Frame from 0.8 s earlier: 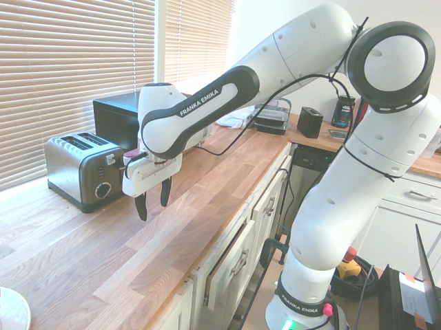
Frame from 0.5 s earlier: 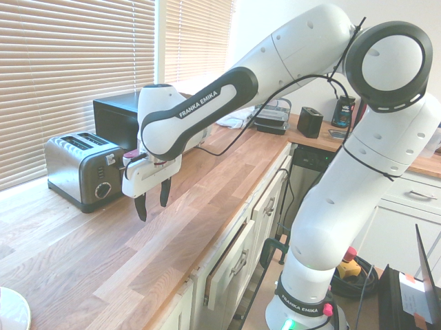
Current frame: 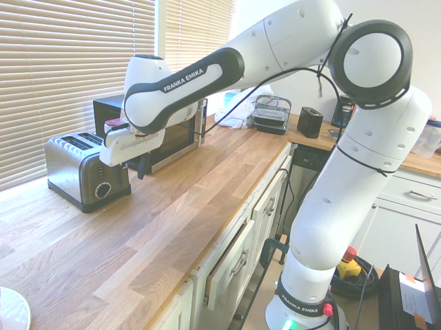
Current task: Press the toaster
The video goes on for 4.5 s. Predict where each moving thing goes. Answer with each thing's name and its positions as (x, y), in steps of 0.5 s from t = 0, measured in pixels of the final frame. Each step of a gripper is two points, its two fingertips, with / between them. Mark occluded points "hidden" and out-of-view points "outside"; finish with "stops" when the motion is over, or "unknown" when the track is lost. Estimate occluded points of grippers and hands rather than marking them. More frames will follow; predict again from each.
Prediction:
black toaster lever: (123, 167) (123, 167) (123, 167) (123, 167) (123, 167) (123, 167) (123, 167) (123, 167) (124, 173) (124, 178)
robot gripper: (119, 188)/(141, 179) (112, 177)/(134, 170) (105, 166)/(128, 161) (107, 165)/(125, 161) (110, 165)/(122, 162) (113, 165)/(120, 163) (117, 166)/(120, 165) (121, 167)/(124, 166) (122, 172)/(125, 172) (122, 178)/(125, 177)

